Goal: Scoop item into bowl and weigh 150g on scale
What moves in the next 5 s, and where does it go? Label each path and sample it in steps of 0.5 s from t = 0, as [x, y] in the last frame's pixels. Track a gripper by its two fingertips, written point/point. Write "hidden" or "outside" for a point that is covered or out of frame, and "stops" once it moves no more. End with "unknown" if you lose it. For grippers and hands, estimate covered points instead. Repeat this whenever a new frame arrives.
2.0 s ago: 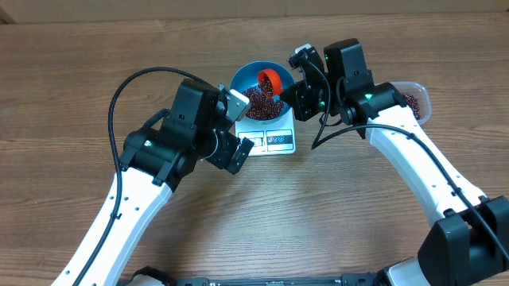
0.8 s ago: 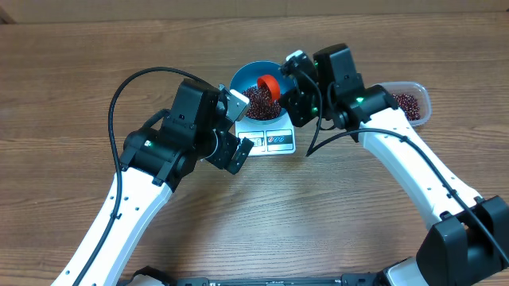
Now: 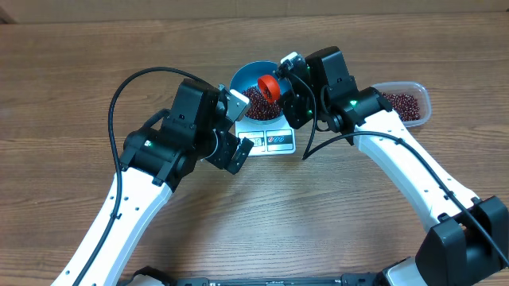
orange measuring scoop: [271, 90] [277, 87] [277, 89] hidden [348, 69] hidden hidden hidden hidden [391, 108] [390, 109]
robot's right gripper: [282, 101]/[282, 101] [285, 99]/[285, 99] [283, 100]/[283, 100] [282, 100]/[282, 100] [305, 87]/[305, 87] [401, 100]/[401, 100] [401, 115]/[401, 115] [391, 118]/[391, 118] [386, 117]/[386, 117] [388, 113]/[388, 113] [392, 113]/[392, 113]

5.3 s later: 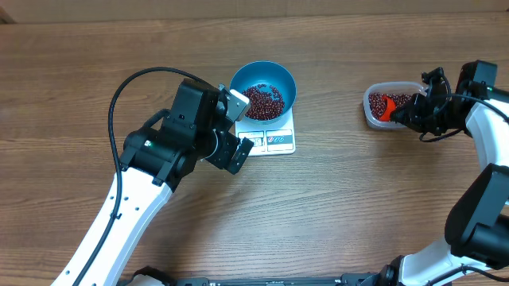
orange measuring scoop: [390, 109] [390, 110] [402, 108] [402, 102] [388, 87] [350, 84] [312, 81] [285, 78] [282, 81] [279, 82] [283, 79]
robot's right gripper: [391, 116]/[391, 116] [396, 118]/[396, 118] [411, 116]/[411, 116] [416, 111]/[416, 111] [398, 99]/[398, 99] [335, 79]/[335, 79] [301, 86]/[301, 86] [300, 86]/[300, 86] [294, 89]/[294, 89] [292, 91]/[292, 91] [294, 87]/[294, 87]

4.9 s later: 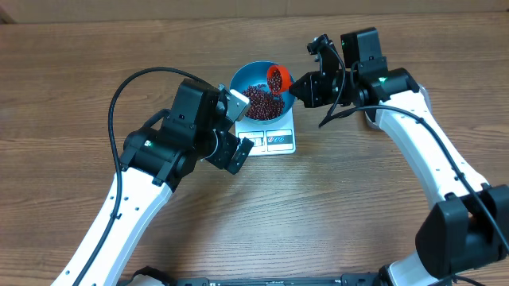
orange measuring scoop: [281, 81] [280, 77] [280, 77] [281, 79] [280, 82] [281, 81] [274, 82] [296, 80] [378, 71] hidden hidden
robot's right gripper: [293, 89]/[293, 89] [287, 88]/[287, 88] [290, 88]/[290, 88] [290, 89]/[290, 89] [288, 94]/[288, 94] [291, 94]/[291, 94] [280, 96]/[280, 96] [289, 91]/[289, 91] [394, 90]/[394, 90] [398, 110]/[398, 110] [385, 115]/[385, 115]

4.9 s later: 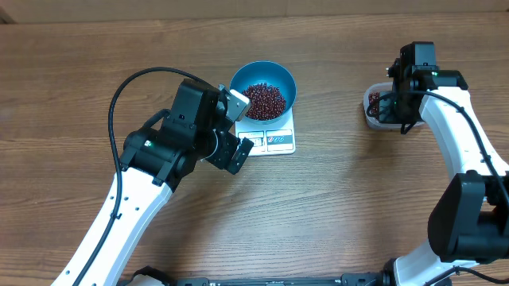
orange measuring scoop: hidden hidden [391, 107] [387, 108] [387, 107] [386, 105] [386, 104] [391, 102] [396, 101] [363, 93] [302, 77]
robot's right gripper: [390, 115]/[390, 115] [384, 113]/[384, 113] [393, 114]/[393, 114] [383, 116]/[383, 116] [385, 114]/[385, 114] [387, 113]/[387, 113] [394, 111]/[394, 111] [406, 114]/[406, 114] [413, 115]/[413, 115] [377, 104]/[377, 104] [318, 86]/[318, 86]

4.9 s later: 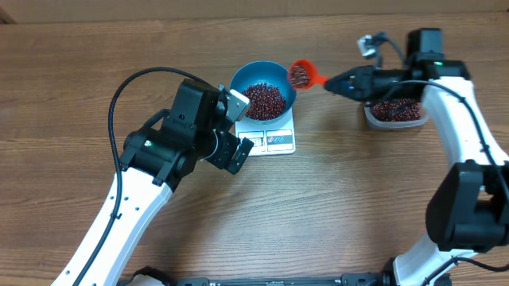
orange measuring scoop: [305, 75] [278, 86] [274, 83] [273, 85] [272, 87] [274, 85] [275, 91] stops
robot's right gripper: [325, 86]/[325, 86] [293, 92]/[293, 92] [287, 90]/[287, 90] [288, 93]/[288, 93] [284, 95]/[284, 95] [286, 92]/[286, 92] [285, 98]/[285, 98] stops

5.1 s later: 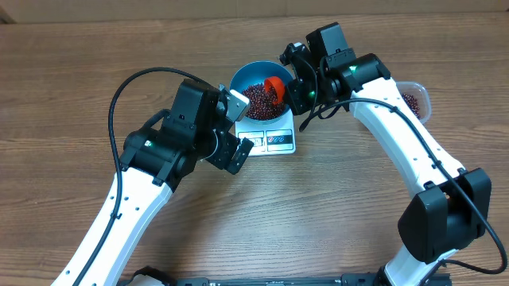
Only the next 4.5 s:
orange measuring scoop: [276, 91] [272, 95] [272, 93] [268, 89] [264, 84] [282, 80] [340, 78] hidden hidden hidden
robot's right gripper: [287, 99]/[287, 99] [283, 103]/[283, 103] [283, 101]/[283, 101] [283, 96]/[283, 96] [275, 100]/[275, 100] [281, 97]/[281, 97] [348, 85]/[348, 85] [400, 103]/[400, 103] [400, 113]/[400, 113] [388, 120]/[388, 120]

